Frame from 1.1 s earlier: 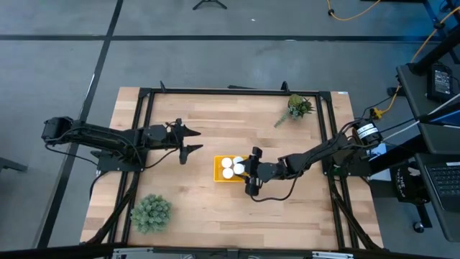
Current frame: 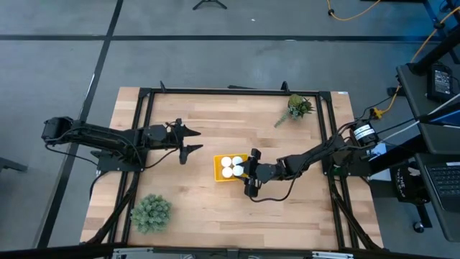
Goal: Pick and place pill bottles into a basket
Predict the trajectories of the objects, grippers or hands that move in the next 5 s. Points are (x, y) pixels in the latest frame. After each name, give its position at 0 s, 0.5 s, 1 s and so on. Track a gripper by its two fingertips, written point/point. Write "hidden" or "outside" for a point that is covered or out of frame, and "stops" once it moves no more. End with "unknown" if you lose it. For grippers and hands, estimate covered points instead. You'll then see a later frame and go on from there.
robot's left gripper: (201, 134)/(203, 145) (201, 134)/(203, 145) (201, 134)/(203, 145) (202, 139)/(203, 151) (202, 146)/(202, 147) (190, 146)/(190, 146) (182, 142)/(182, 142) stops
robot's right gripper: (235, 176)/(237, 166) (235, 178)/(237, 165) (234, 178)/(236, 164) (238, 169)/(239, 156) (243, 151)/(244, 149) (248, 144)/(248, 144) (258, 139)/(258, 139) (268, 139)/(268, 139) (270, 142)/(270, 142) (282, 142)/(282, 142) (283, 147)/(283, 147)

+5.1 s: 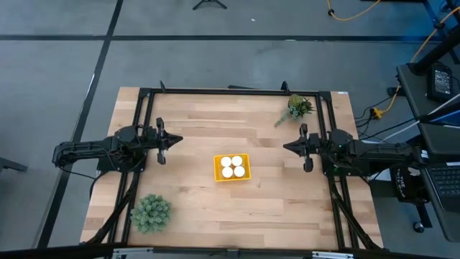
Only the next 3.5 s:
robot's right gripper: (283, 147)/(283, 147) (283, 147)/(283, 146) (285, 152)/(284, 152) (288, 156)/(288, 156) stops

